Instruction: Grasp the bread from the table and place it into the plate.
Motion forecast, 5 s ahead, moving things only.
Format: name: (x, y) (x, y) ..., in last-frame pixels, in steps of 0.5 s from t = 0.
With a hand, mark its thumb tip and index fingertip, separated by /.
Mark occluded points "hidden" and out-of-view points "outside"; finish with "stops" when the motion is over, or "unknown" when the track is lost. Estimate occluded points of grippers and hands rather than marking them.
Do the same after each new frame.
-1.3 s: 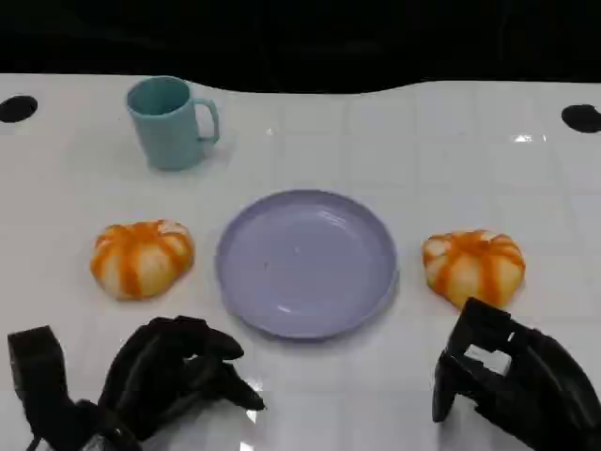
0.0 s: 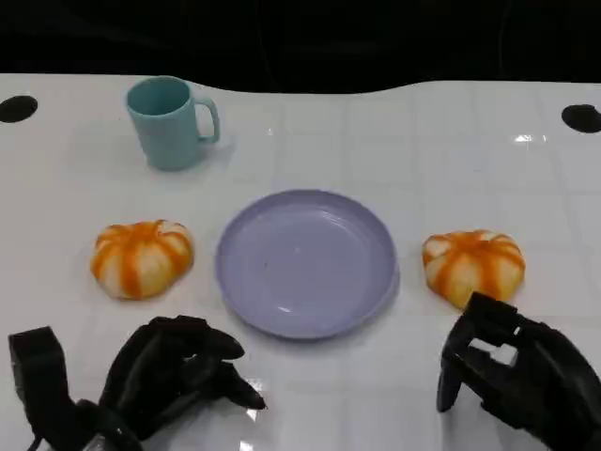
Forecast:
orange striped bread bun: (473, 270) (473, 270) (473, 270) (473, 270) (473, 270) (473, 270) (472, 271) (464, 271) (457, 247) (430, 214) (347, 234)
left robot hand: (264, 407)/(242, 353) (265, 410)/(244, 358) (265, 413)/(245, 360) (263, 413)/(242, 360) (262, 413)/(242, 359) (264, 412)/(243, 358) (266, 413)/(245, 359) (267, 415)/(246, 361) stops
right robot hand: (447, 356)/(442, 410) (465, 345)/(443, 292) (473, 333)/(443, 226) (467, 326)/(433, 217) (468, 322)/(436, 221) (474, 319)/(448, 227) (469, 321)/(445, 240) (456, 310)/(439, 250) (450, 292)/(438, 239) (423, 262)/(415, 208) (357, 274)/(332, 218)

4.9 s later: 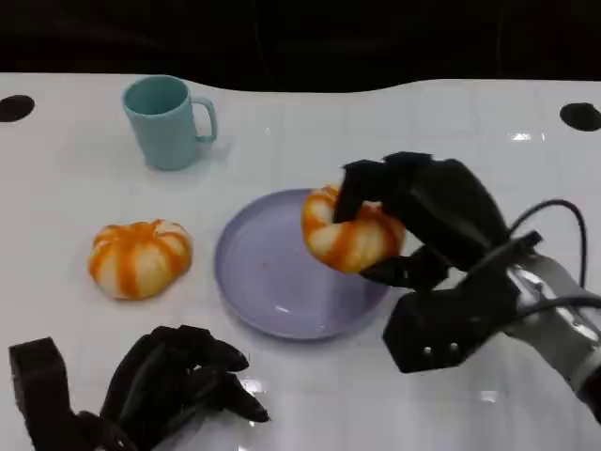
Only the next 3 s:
orange striped bread bun: (353, 229) (324, 252) (295, 276) (278, 289) stops
right robot hand: (361, 273)/(337, 220) (340, 276)/(310, 211) (320, 278)/(283, 203) (322, 284)/(284, 199) (372, 306)/(336, 235) (424, 338)/(395, 317) (451, 363)/(443, 397)

